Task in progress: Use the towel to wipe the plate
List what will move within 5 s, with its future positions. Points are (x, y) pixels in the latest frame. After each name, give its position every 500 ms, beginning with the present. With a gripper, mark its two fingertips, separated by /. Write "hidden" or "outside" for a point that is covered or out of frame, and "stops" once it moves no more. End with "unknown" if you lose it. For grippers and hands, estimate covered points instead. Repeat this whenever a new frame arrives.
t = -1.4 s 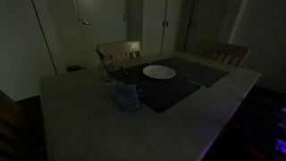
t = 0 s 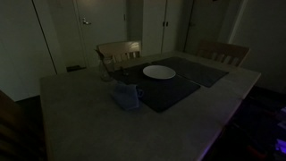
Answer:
blue towel: (126, 95) (126, 95) (126, 95) (126, 95) (126, 95) (126, 95) (126, 95) (126, 95) (126, 95) (126, 95) (132, 90)
gripper: outside (206, 4)/outside (197, 9)/outside (175, 16)/(175, 9) (158, 26)/(150, 26) (157, 42)/(148, 47) (157, 49)/(149, 56) (149, 60)/(141, 67) (137, 73)/(129, 82) (133, 81)/(124, 91) (133, 89)/(125, 98)

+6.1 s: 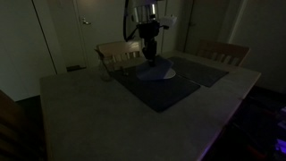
blue towel: (154, 70) (165, 58) (169, 58) (167, 64) (167, 68) (165, 74) (165, 73) (164, 71) (165, 72) (163, 74) (158, 74)
gripper: (153, 65)/(152, 66) (164, 54)/(164, 55) (167, 53)/(167, 53) (166, 60)/(165, 60) (168, 65)/(167, 66) (165, 75)/(164, 76) (159, 72)/(158, 72) (161, 69)/(160, 69) (168, 70)/(167, 71) (165, 75)/(164, 75) (159, 74)/(158, 75)

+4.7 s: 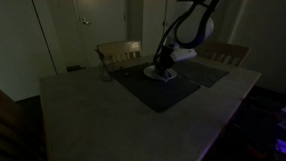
blue towel: (161, 74) (156, 74) (154, 73) (158, 71) (164, 70) (166, 72) (161, 74) (155, 73) (153, 71) (154, 70) (159, 71)
gripper: (162, 75)/(161, 75) (157, 75)/(156, 75) (155, 73)/(154, 74) (160, 70)/(159, 70) (165, 70)/(164, 70) (168, 73)/(167, 73) (161, 75)/(160, 75) (154, 75)/(153, 75) (151, 72)/(150, 72) (155, 69)/(154, 69) (160, 71)/(159, 71)

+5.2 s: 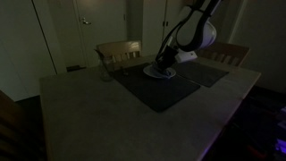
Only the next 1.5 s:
blue towel: (160, 71) (148, 77) (136, 84) (135, 92)
gripper: (161, 73)/(161, 73) (149, 74)/(148, 74) (135, 81)/(134, 82) (138, 90)/(136, 91)

